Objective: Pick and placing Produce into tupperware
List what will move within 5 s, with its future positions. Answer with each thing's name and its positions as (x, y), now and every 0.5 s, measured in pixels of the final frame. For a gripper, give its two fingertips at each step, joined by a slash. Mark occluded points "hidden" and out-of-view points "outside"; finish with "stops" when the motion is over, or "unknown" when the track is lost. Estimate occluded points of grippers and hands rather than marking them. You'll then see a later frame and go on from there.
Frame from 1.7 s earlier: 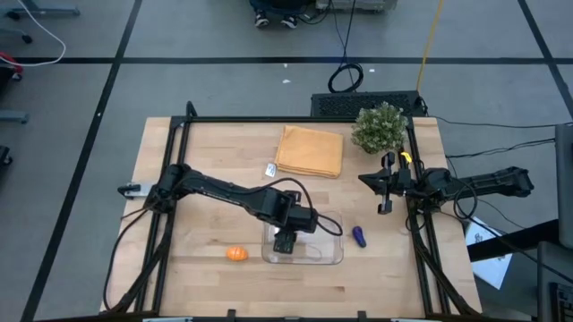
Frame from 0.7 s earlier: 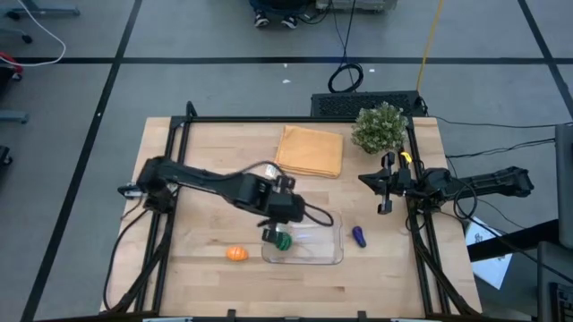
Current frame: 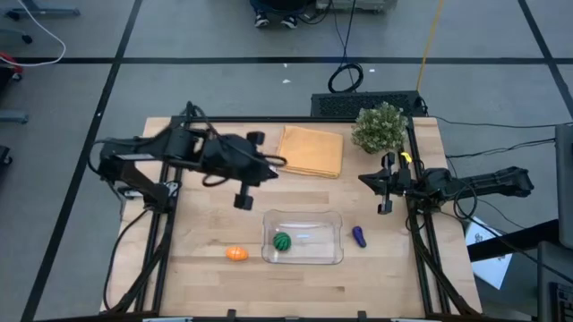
robot's left gripper: (277, 174)/(277, 174) (251, 140)/(251, 140) (231, 137)/(231, 137) (234, 143)/(234, 143) (239, 159)/(239, 159) (233, 174)/(233, 174) (236, 185)/(236, 185) stops
robot's right gripper: (359, 177)/(359, 177) (359, 177)/(359, 177) (359, 177)/(359, 177) (359, 177)/(359, 177) (358, 177)/(358, 177) (358, 177)/(358, 177) (358, 178)/(358, 178) (357, 178)/(357, 178) (356, 181)/(356, 178) (354, 185)/(356, 171) (353, 187)/(353, 178)

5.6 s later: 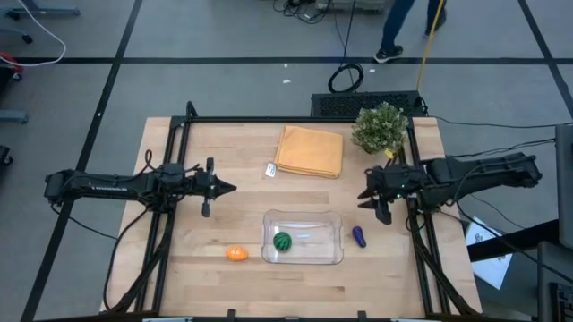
robot's right gripper: (358, 205)/(358, 199) (364, 219)/(365, 214) (364, 221)/(365, 216) (364, 222)/(365, 216) (363, 226)/(364, 220) (362, 235)/(359, 228) (362, 236)/(361, 229) (353, 237)/(355, 232) (358, 232)/(364, 226) (362, 231)/(369, 225) (360, 237)/(367, 231)

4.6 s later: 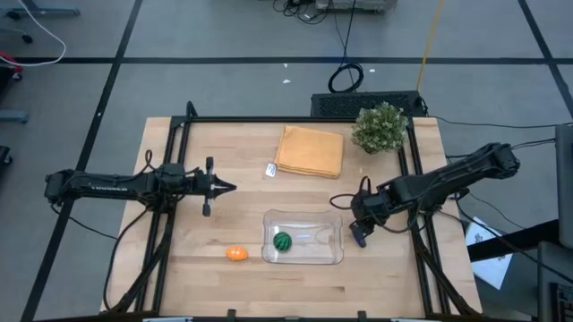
purple toy eggplant: (359, 236) (359, 236) (359, 236) (359, 236) hidden hidden hidden hidden hidden (352, 216) (346, 209)
robot's right gripper: (361, 232)/(368, 226) (361, 239)/(368, 233) (357, 239)/(365, 234) (356, 239)/(364, 234) (357, 239)/(363, 235) (355, 238)/(360, 234) (354, 231)/(359, 227) (355, 227)/(360, 222) (354, 225)/(359, 220) (353, 218)/(356, 212) (348, 208)/(351, 201)

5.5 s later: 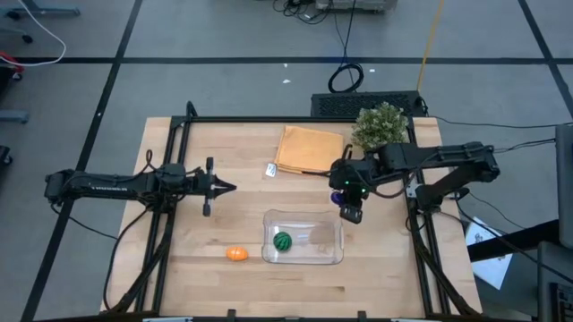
purple toy eggplant: (339, 202) (340, 199) (341, 195) (336, 194) (323, 196) (318, 203) (326, 199) (326, 200) (323, 205) (318, 213) (313, 220)
robot's right gripper: (341, 206)/(343, 198) (346, 198)/(347, 190) (346, 198)/(347, 189) (338, 199)/(338, 191) (324, 201)/(323, 192) (322, 209)/(320, 200) (326, 203)/(324, 194) (325, 206)/(323, 197) (325, 212)/(322, 204) (316, 223)/(313, 215) (314, 225)/(312, 217)

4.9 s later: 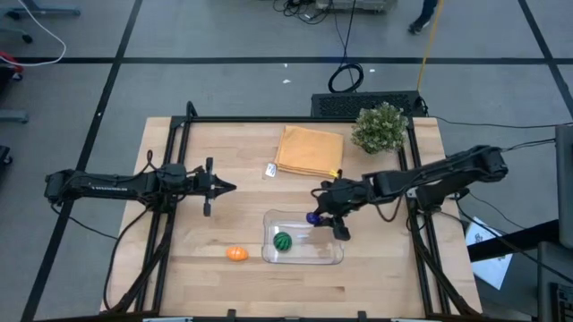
purple toy eggplant: (314, 219) (312, 222) (312, 226) (310, 229) (308, 233) (309, 235) (311, 236) (308, 232) (308, 235) hidden hidden
robot's right gripper: (314, 225)/(313, 217) (312, 227)/(312, 220) (314, 232)/(314, 225) (311, 233)/(311, 226) (310, 237)/(310, 230) (310, 238)/(310, 231) (312, 241)/(312, 234) (309, 236)/(309, 229) (307, 237)/(308, 230) (308, 241)/(308, 234) (310, 237)/(310, 229)

